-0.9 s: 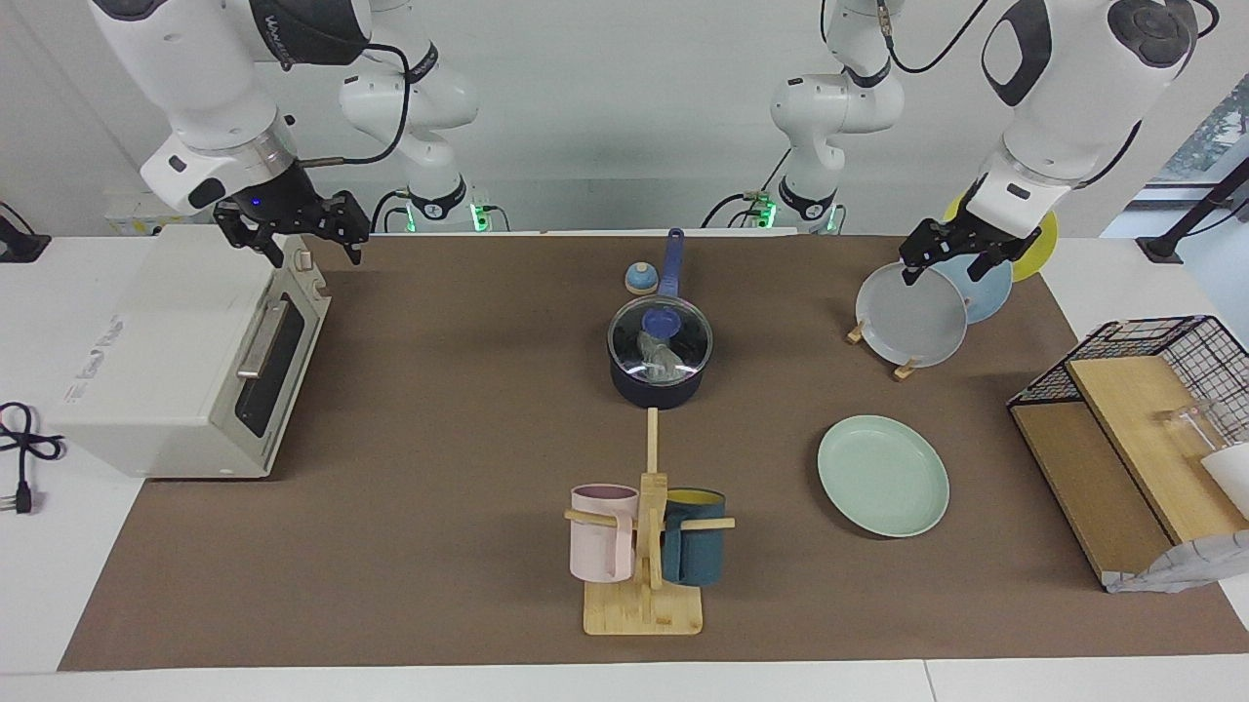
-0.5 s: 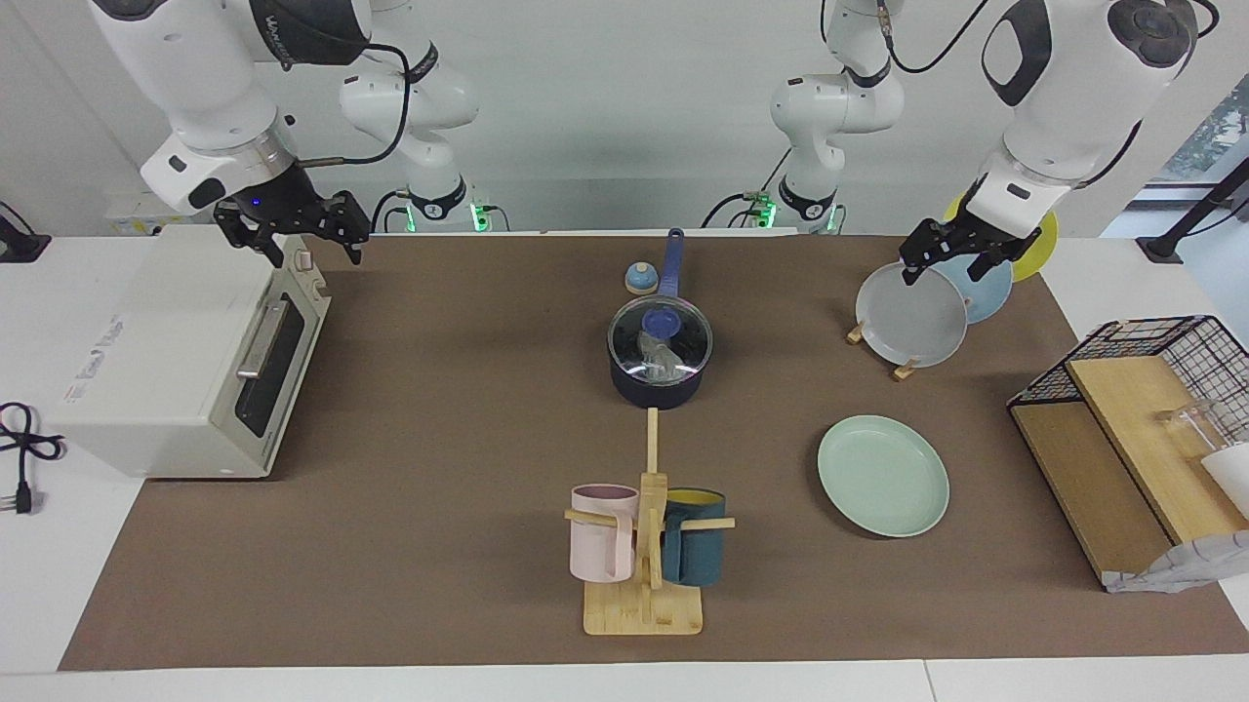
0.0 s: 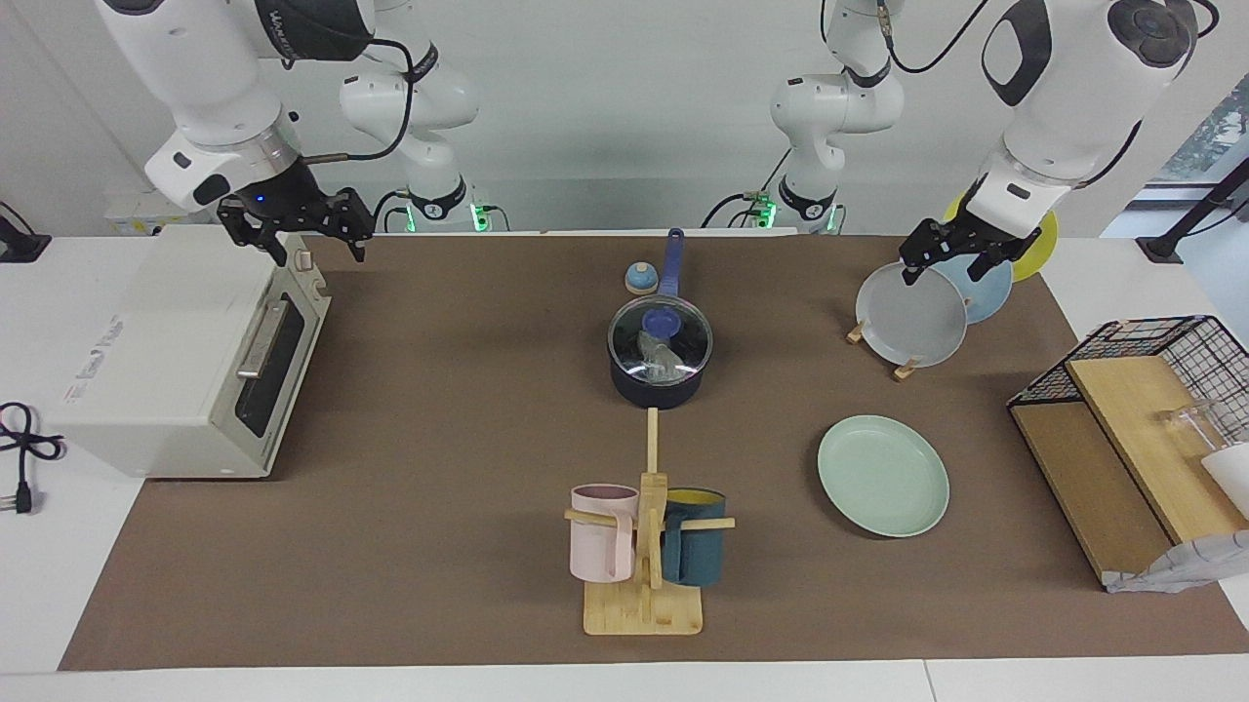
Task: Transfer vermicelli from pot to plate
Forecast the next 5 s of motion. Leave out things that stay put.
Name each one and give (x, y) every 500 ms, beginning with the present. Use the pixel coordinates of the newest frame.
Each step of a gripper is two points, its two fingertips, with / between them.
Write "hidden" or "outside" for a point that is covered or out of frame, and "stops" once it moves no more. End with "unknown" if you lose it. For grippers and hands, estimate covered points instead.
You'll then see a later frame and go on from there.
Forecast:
glass lid with blue knob: (660, 339) (660, 339) (660, 339) (660, 339) (660, 339) (660, 339) (660, 339) (660, 339) (660, 339) (665, 341) (611, 363)
robot's right gripper: (286, 261)/(358, 258) (380, 265)/(451, 257) (513, 285)/(578, 282) (624, 314)/(685, 314) (646, 334)/(704, 335) (637, 340)/(692, 341) (636, 331)/(688, 332) (639, 332)/(681, 333) (642, 333)/(679, 333) (643, 333)/(682, 331) (586, 355)/(627, 349)

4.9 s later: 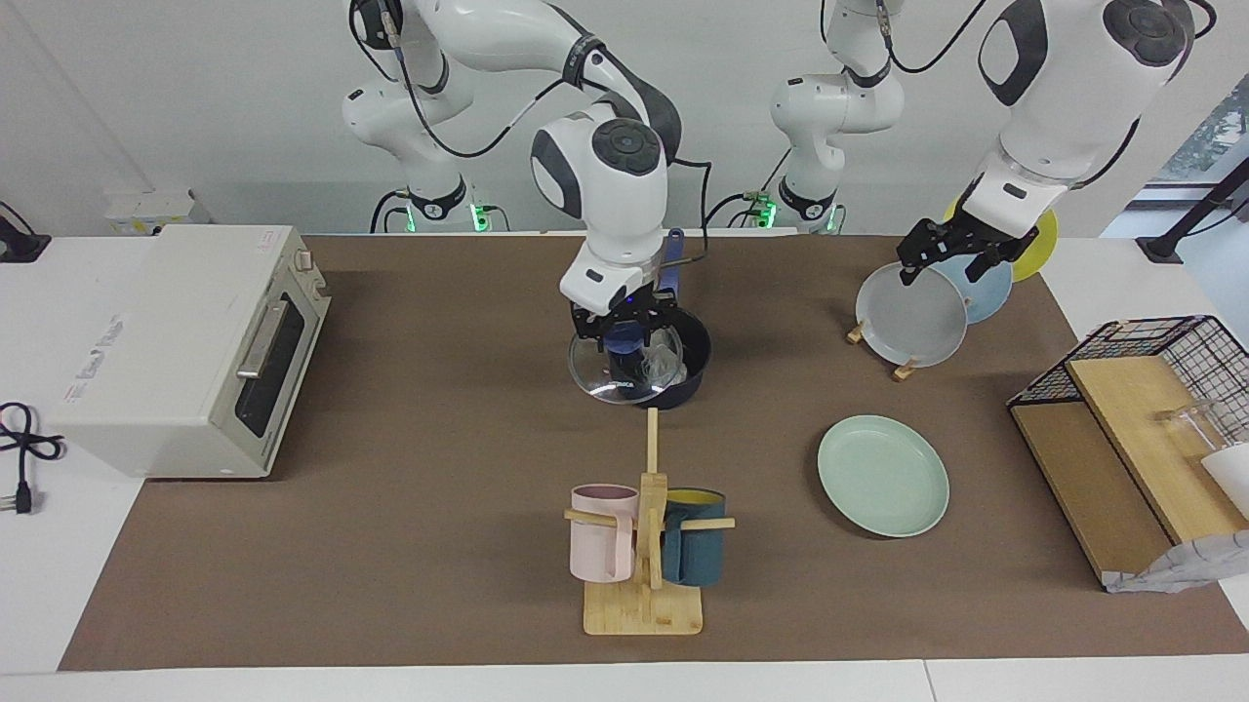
glass lid with blue knob: (624, 359) (552, 380) (481, 403) (429, 430) (415, 436) stops
white vermicelli bundle: (662, 359) (662, 359) (662, 359) (662, 359) (662, 359) (662, 360) (719, 354) (844, 397) (902, 459) (897, 481) (895, 485)
robot's left gripper: (910, 281)/(971, 277) (789, 300)/(849, 295) (643, 330)/(694, 330) (640, 343)/(690, 342) (632, 356)/(679, 356) (651, 361)/(665, 361) (684, 333)/(697, 332) (864, 377)/(878, 376) (896, 451)/(909, 450) (891, 472)/(904, 472) (887, 453)/(933, 455)
robot's right gripper: (601, 349)/(642, 345) (507, 379)/(549, 370) (426, 406)/(470, 394) (409, 427)/(450, 415) (388, 429)/(429, 419) (393, 432)/(433, 422) (389, 432)/(429, 423) (380, 434)/(437, 422) (356, 383)/(419, 371) (321, 316)/(390, 306) (299, 284)/(370, 276)

